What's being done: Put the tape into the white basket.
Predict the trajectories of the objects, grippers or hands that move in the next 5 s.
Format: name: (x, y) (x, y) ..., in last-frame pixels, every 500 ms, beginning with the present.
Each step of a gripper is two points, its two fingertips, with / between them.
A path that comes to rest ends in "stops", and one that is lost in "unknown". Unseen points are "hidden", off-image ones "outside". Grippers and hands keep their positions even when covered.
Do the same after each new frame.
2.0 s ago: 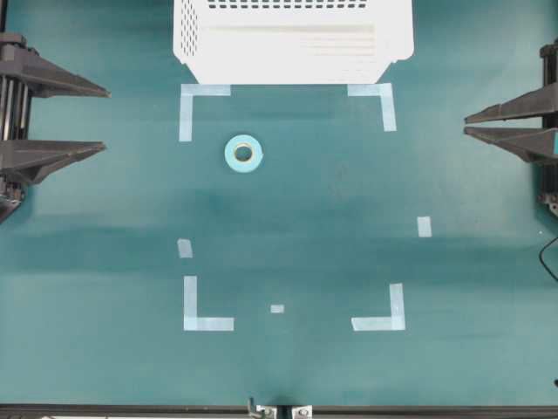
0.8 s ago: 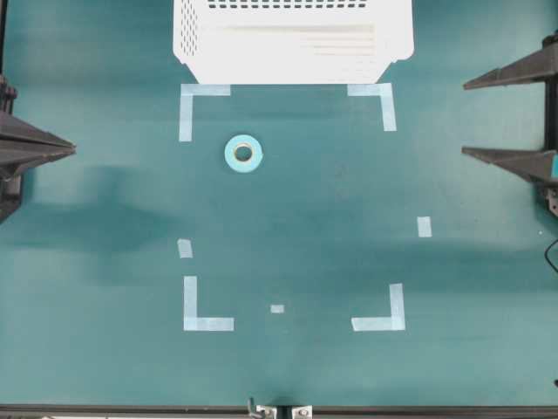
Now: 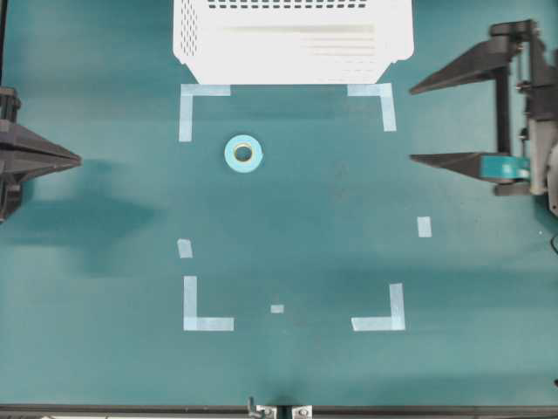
right gripper: (409, 92)/(409, 157) (358, 103)/(360, 165) (314, 112)/(318, 172) (281, 118)/(284, 177) (260, 118)/(263, 174) (256, 112)/(259, 165) (248, 123)/(251, 174) (246, 125)/(249, 174) (244, 128)/(247, 176) (242, 131)/(246, 178) (241, 133)/(244, 180)

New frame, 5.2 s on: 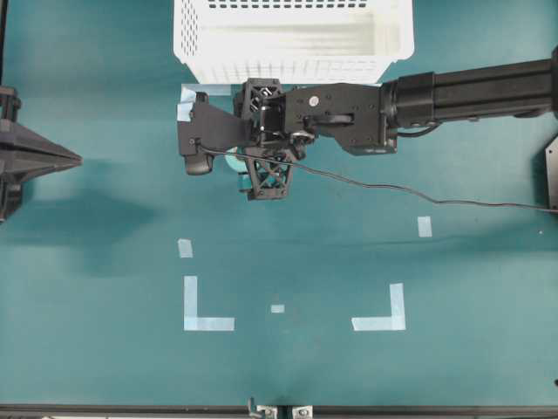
teal tape roll: (243, 154) (243, 153) (243, 152) (248, 139) (253, 127) (258, 98) (264, 57) (271, 32) (279, 19) (287, 5) (288, 22)
right gripper: (241, 134)/(244, 181) (242, 134)/(245, 171) (242, 134)/(245, 170) (246, 121)/(250, 158) (250, 108)/(255, 147) (257, 78)/(259, 118) (265, 35)/(262, 78) (274, 15)/(268, 54) (283, 8)/(275, 40) (292, 1)/(282, 26) (294, 0)/(282, 38)

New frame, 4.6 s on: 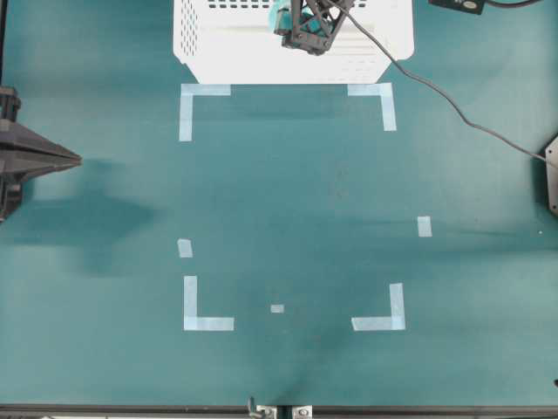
teal tape roll: (287, 14) (288, 24) (289, 32) stops
right gripper: (295, 0)/(281, 29) (294, 0)/(282, 41) (289, 17)/(281, 68) (268, 99)/(269, 158) (269, 119)/(272, 179) (305, 101)/(309, 166) (357, 97)/(359, 162) (404, 96)/(406, 163) (452, 96)/(454, 162) (486, 94)/(488, 159) (500, 99)/(501, 162)

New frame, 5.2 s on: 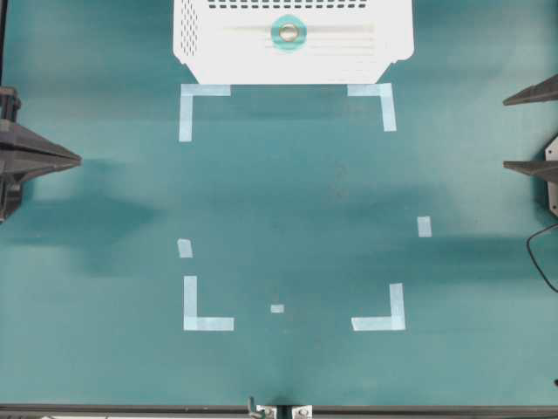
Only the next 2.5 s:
right gripper: (503, 102)/(503, 164) (493, 114)/(494, 173) (490, 120)/(491, 176) (488, 125)/(489, 179) (484, 130)/(486, 183) (481, 136)/(483, 188)

